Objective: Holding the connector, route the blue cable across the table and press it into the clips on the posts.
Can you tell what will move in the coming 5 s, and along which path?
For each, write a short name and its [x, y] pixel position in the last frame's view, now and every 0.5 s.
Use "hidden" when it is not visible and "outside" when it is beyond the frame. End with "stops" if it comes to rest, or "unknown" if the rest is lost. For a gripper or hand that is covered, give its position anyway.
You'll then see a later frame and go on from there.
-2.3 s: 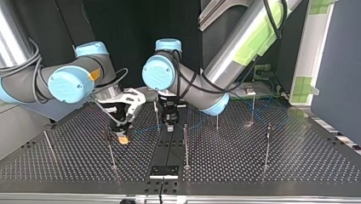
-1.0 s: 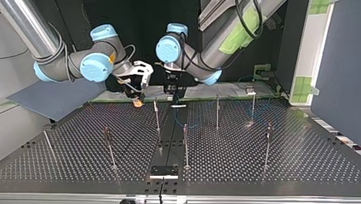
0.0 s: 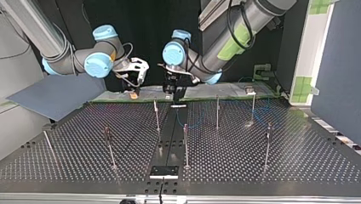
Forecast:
blue cable with connector: [215, 104] [214, 105] [213, 107] [212, 108] [210, 108] [208, 109] stops
robot's left gripper: [168, 98] [167, 105] [170, 116] [175, 119] [171, 115] [161, 102] [144, 91] [145, 94] [139, 100] [139, 108] [139, 107]
robot's right gripper: [136, 92] [134, 96] [129, 101] [126, 105] [121, 107] [116, 107] [113, 107] [110, 106] [113, 106] [115, 107] [115, 108]

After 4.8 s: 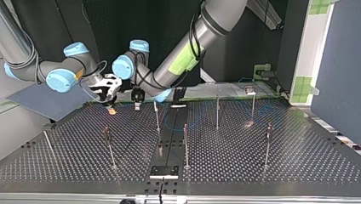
blue cable with connector: [206, 110] [205, 110] [205, 110] [199, 113] [193, 114] [190, 115] [187, 116] [187, 117] stops
robot's left gripper: [138, 106] [137, 106] [138, 107] [133, 115] [129, 119] [123, 123] [124, 127] [129, 138] [131, 140] [129, 135] [128, 128]
robot's right gripper: [115, 108] [115, 108] [114, 109] [104, 117] [93, 122] [87, 124] [83, 129] [83, 131] [79, 135] stops

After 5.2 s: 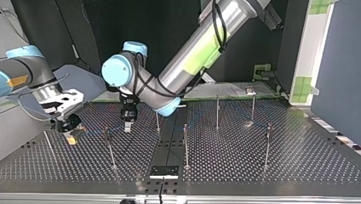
robot's left gripper: [128, 127] [121, 118] [120, 115] [120, 108] [125, 98] [134, 86] [139, 71] [153, 64] [178, 70] [191, 63] [199, 51]

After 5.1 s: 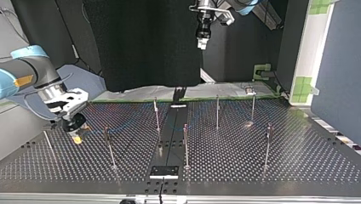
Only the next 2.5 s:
robot's left gripper: [201, 48] [206, 42] stops

